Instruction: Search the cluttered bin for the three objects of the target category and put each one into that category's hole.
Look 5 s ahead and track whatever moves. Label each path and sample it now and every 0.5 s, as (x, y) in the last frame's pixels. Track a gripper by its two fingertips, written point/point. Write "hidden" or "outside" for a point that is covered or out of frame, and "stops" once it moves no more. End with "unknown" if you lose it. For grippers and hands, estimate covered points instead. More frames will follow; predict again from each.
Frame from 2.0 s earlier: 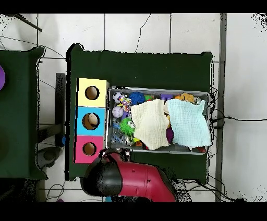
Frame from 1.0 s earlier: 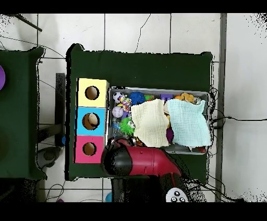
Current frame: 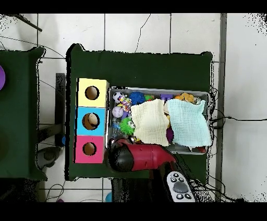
gripper: (119, 138)/(127, 137) (117, 141)/(125, 139) (115, 139)/(123, 136) (115, 137)/(122, 135) (114, 138)/(122, 136) (114, 140)/(122, 137) (113, 142)/(121, 139) (113, 144)/(121, 141) (114, 144)/(121, 141) (114, 142)/(121, 139) (113, 138)/(120, 134)

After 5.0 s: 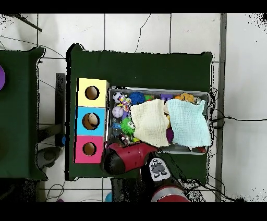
gripper: (113, 138)/(120, 134) (112, 137)/(119, 133) (113, 136)/(120, 133) (115, 134)/(121, 131) (115, 133)/(122, 130) (117, 127)/(124, 123) (122, 118)/(131, 115) (122, 104)/(130, 102) (121, 90)/(130, 87) (123, 82)/(132, 80) (123, 82)/(132, 80)

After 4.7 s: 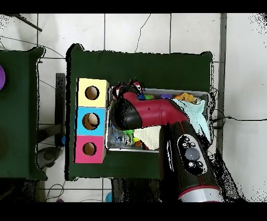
gripper: (123, 81)/(132, 79) (123, 85)/(131, 83) (123, 92)/(131, 90) (124, 97)/(132, 95) (124, 99)/(132, 97) (124, 99)/(131, 97) (126, 99)/(126, 99) (125, 100)/(125, 100) (124, 102)/(126, 102) (121, 107)/(129, 105) (121, 107)/(129, 105)

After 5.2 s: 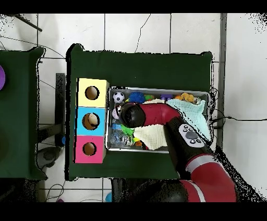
multicolored tufted toy: hidden hidden hidden hidden hidden hidden (113, 104) (98, 93) (88, 100) (85, 107) (86, 108)
gripper: (121, 107)/(128, 105) (120, 107)/(128, 104) (122, 107)/(126, 106) (124, 109)/(124, 109) (123, 109)/(123, 109) (119, 106)/(119, 106) (108, 102)/(109, 102) (95, 91)/(95, 91) (86, 98)/(86, 98) (81, 108)/(81, 108) (81, 108)/(81, 108)

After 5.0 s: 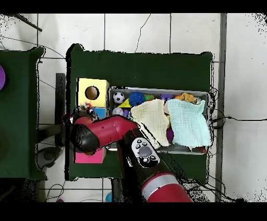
multicolored tufted toy: (86, 108) (92, 103) (97, 100) (99, 97) (100, 94) (99, 93) (98, 92) (96, 92) (94, 93) stops
gripper: (81, 108)/(81, 108) (88, 103)/(88, 103) (96, 99)/(96, 99) (95, 95)/(95, 95) (96, 93)/(96, 93) (96, 90)/(96, 90) (94, 90)/(94, 89) (91, 93)/(91, 93) (91, 93)/(91, 93) (90, 94)/(92, 93) (86, 96)/(94, 93)

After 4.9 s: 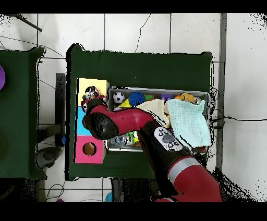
gripper: (86, 96)/(94, 93) (86, 96)/(94, 93) (85, 96)/(93, 93) (81, 97)/(89, 94) (81, 98)/(89, 95) (83, 100)/(91, 96) (87, 99)/(95, 96) (93, 98)/(100, 94) (94, 98)/(102, 94) stops

